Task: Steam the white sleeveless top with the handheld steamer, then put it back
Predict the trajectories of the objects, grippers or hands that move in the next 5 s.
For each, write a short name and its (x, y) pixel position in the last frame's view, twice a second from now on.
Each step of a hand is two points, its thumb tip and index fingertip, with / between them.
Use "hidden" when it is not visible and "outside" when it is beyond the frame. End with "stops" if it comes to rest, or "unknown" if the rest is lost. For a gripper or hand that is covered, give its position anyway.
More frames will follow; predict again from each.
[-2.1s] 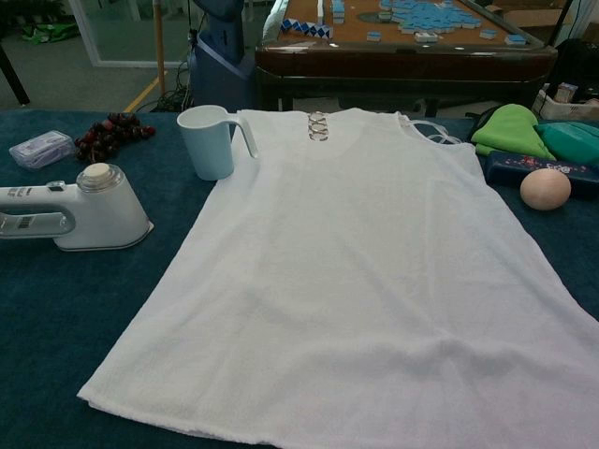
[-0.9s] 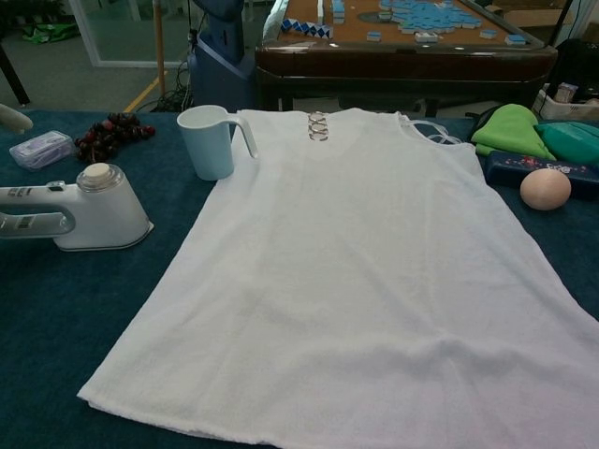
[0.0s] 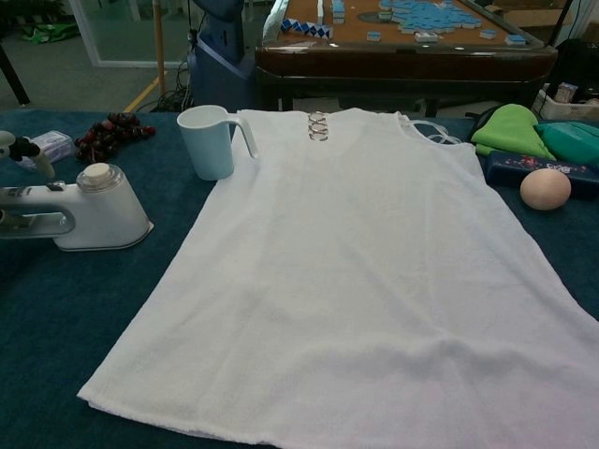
white handheld steamer: (75, 210) (75, 210) (75, 210) (76, 208) (80, 204) (81, 192) (93, 185) (146, 202) (200, 219) (232, 229) (256, 235)
left robot hand: (31, 221)/(51, 176) (36, 218)/(40, 191) (60, 216)/(58, 190) (63, 215)/(54, 192) (69, 211)/(58, 188) (67, 201)/(57, 176) (78, 196)/(69, 166) (132, 206)/(130, 176) (190, 218)/(189, 190) (224, 227)/(220, 200) (248, 233)/(241, 207)
right robot hand: outside outside outside outside outside outside outside (585, 272)/(494, 240) (544, 306)/(458, 275) (510, 338)/(428, 306) (498, 352)/(419, 321)

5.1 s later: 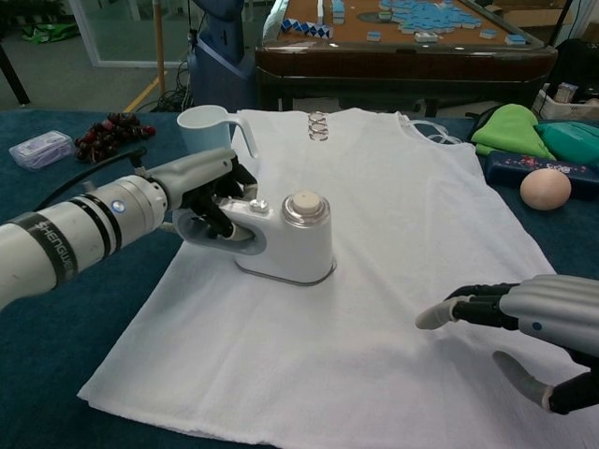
white handheld steamer: (261, 236) (272, 235) (242, 225) (243, 222) (235, 219) (227, 218) (255, 230) (259, 217) (231, 217) (245, 245) (248, 248)
left robot hand: (253, 235)/(245, 209) (264, 234)/(256, 208) (236, 223)/(229, 197) (238, 221)/(230, 194) (229, 217)/(221, 191) (220, 217)/(212, 192) (246, 229)/(237, 205) (251, 217)/(242, 195) (224, 217)/(216, 194) (235, 243)/(229, 218) (239, 246)/(233, 219)
right robot hand: (496, 355)/(417, 324) (492, 351)/(417, 321) (487, 399)/(415, 316) (495, 415)/(423, 320) (488, 393)/(421, 320) (475, 372)/(413, 318) (483, 376)/(417, 321) (483, 372)/(417, 318) (477, 377)/(410, 323) (483, 385)/(414, 329) (490, 380)/(420, 322)

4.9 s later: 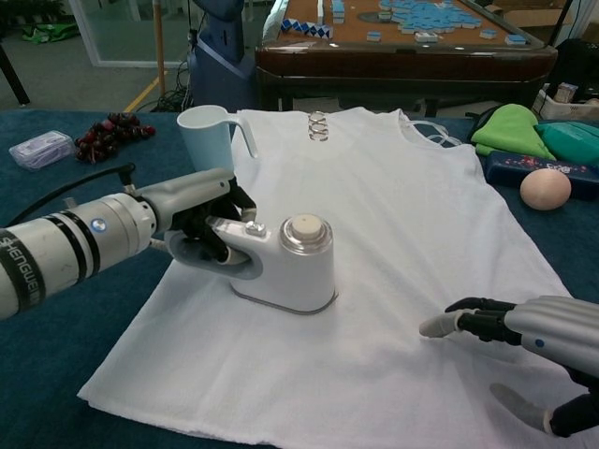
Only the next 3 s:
white handheld steamer: (258, 261) (167, 191) (87, 175) (72, 198) (79, 213) stops
left robot hand: (248, 257)/(243, 231) (162, 195)/(155, 168) (74, 182)/(64, 154) (57, 205)/(46, 179) (69, 221)/(69, 181) (42, 217)/(67, 148) (0, 208)/(41, 133)
right robot hand: (492, 387)/(421, 330) (492, 358)/(422, 263) (533, 256)/(477, 132) (579, 184)/(541, 55) (597, 177)/(571, 46) (597, 182)/(573, 51) outside

